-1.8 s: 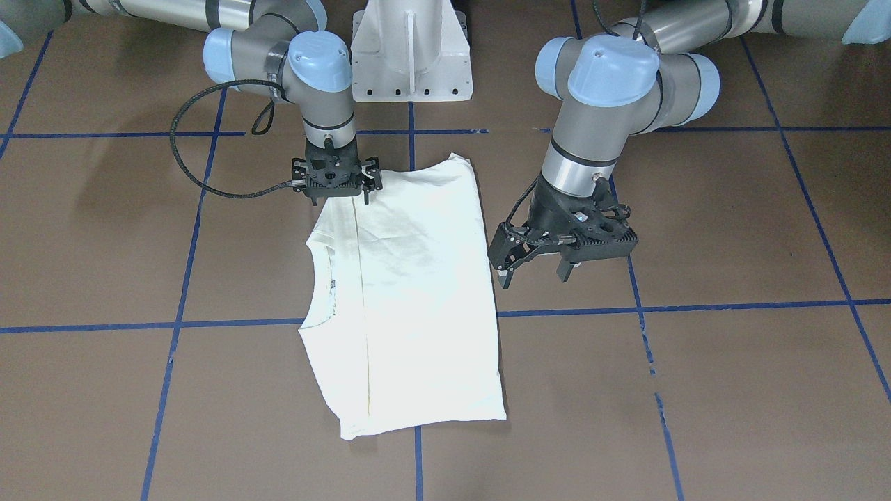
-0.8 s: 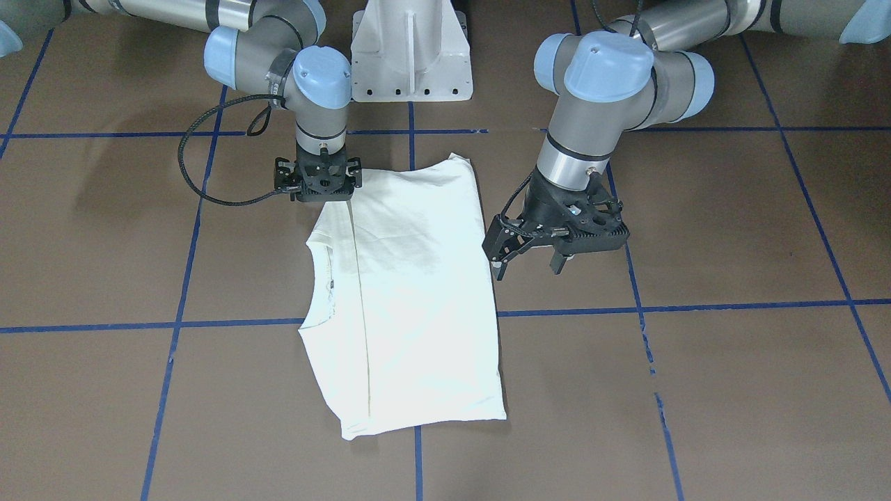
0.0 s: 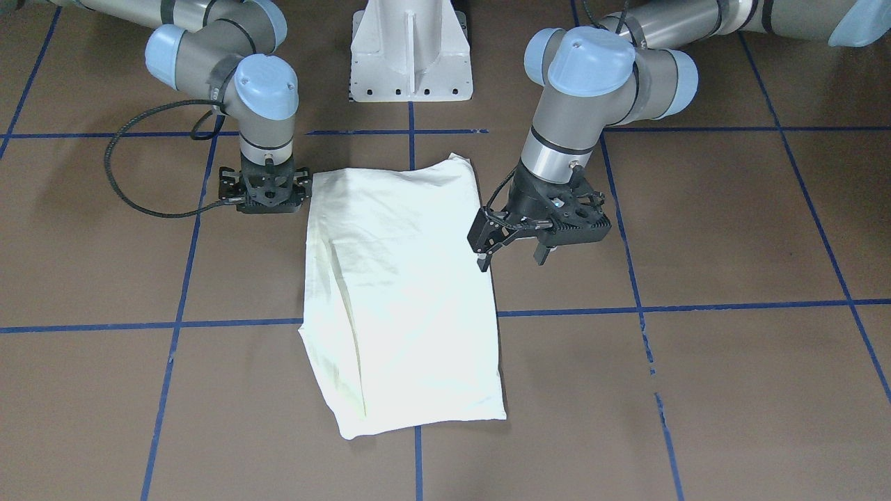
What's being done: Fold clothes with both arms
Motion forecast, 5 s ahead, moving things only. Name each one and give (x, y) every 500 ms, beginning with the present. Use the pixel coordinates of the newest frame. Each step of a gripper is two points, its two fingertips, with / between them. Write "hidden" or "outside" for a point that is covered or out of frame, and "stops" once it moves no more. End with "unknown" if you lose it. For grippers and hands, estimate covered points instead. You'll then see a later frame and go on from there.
robot's left gripper: (533, 264)/(480, 270) (535, 264)/(482, 269) (526, 243)/(481, 252) (483, 185)/(449, 202) (476, 163)/(445, 181) (475, 164)/(447, 181) (472, 167)/(451, 180) (463, 172)/(456, 176) (454, 165)/(453, 166) (450, 160)/(448, 161) (450, 160)/(448, 161)
robot's right gripper: (285, 213)/(234, 215) (333, 255)/(279, 262) (364, 255)/(312, 268) (366, 225)/(313, 238) (365, 221)/(313, 233) (363, 222)/(310, 234) (361, 223)/(308, 235) (358, 224)/(305, 236) (352, 222)/(300, 231) (356, 194)/(312, 184) (355, 185)/(319, 167)

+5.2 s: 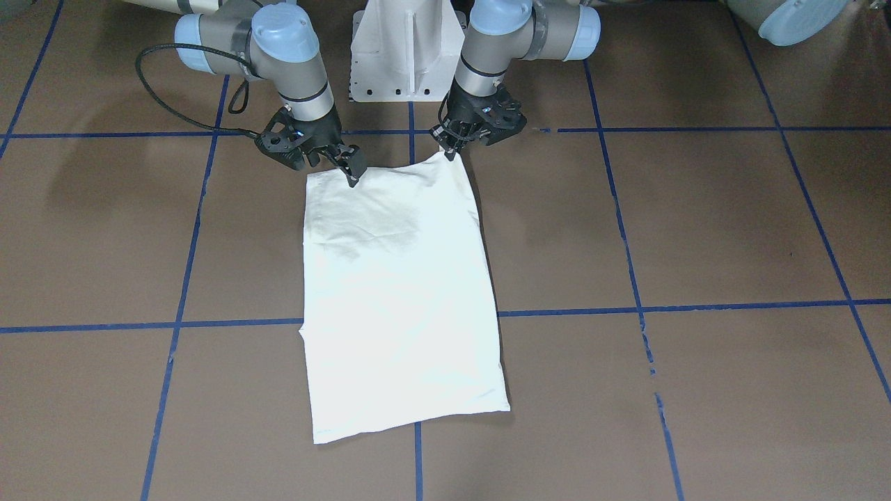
white T-shirt: (400, 296) (400, 296) (400, 296) (400, 296) (400, 296) (400, 295) (400, 295) (400, 292) (401, 276) (402, 260) (407, 269)
robot's left gripper: (449, 160)/(447, 160) (447, 159)/(445, 159) (447, 159)/(445, 159) (446, 158)/(444, 159) (447, 159)/(445, 160) (447, 159)/(445, 160) (446, 159)/(444, 160) (445, 155)/(443, 156) (435, 120)/(433, 121) (430, 104)/(428, 105) (448, 164)/(445, 165)
robot's right gripper: (352, 183)/(316, 164) (351, 178)/(315, 159) (354, 178)/(319, 159) (352, 183)/(316, 164) (350, 183)/(323, 169) (349, 183)/(328, 172) (346, 182)/(340, 179) (344, 181)/(343, 180) (342, 145)/(341, 145) (349, 144)/(348, 143) (338, 217)/(337, 217)

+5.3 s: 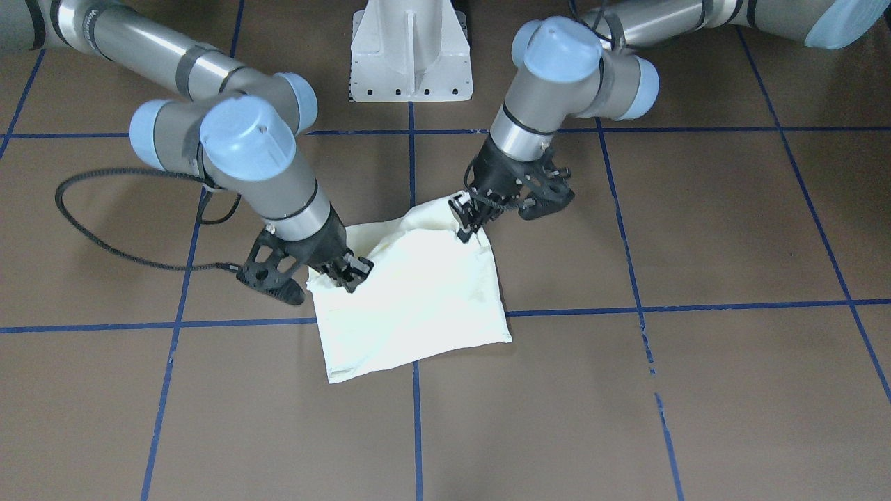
robot's left gripper: (467, 250)/(464, 251) (495, 310)/(487, 313) (520, 318)/(485, 331) (500, 291)/(463, 301) (473, 251)/(440, 256) (469, 238)/(439, 243) (480, 241)/(446, 248) (481, 241)/(448, 248) (508, 247)/(474, 253) (589, 250)/(551, 254) (744, 245)/(688, 250)
robot's right gripper: (353, 294)/(352, 294) (352, 344)/(344, 341) (356, 356)/(319, 343) (312, 375)/(261, 362) (272, 384)/(216, 375) (265, 386)/(209, 377) (257, 386)/(201, 377) (246, 387)/(190, 378) (187, 372)/(132, 364) (86, 334)/(28, 330) outside

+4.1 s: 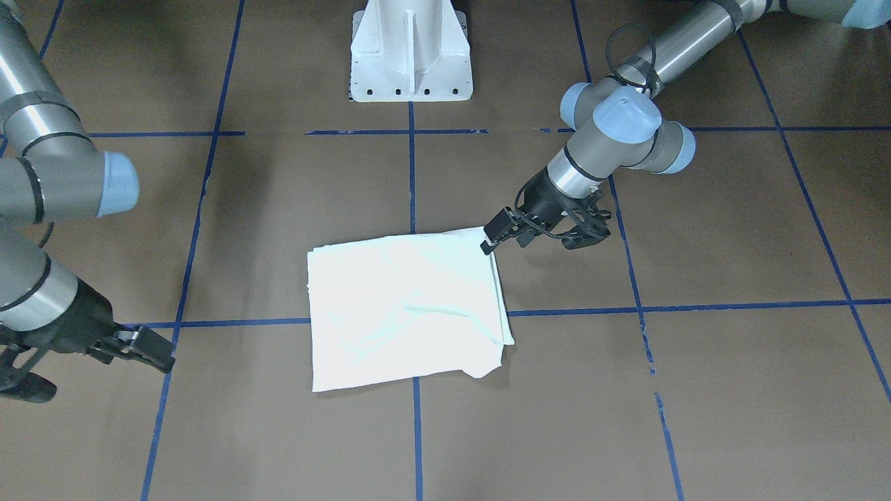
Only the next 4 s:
robot's left gripper: (518, 248)/(484, 254) (608, 249)/(568, 252) (778, 244)/(719, 248) outside/(875, 205) outside outside outside stops
robot's right gripper: (171, 367)/(116, 359) (64, 326)/(5, 324) outside outside outside outside outside outside outside

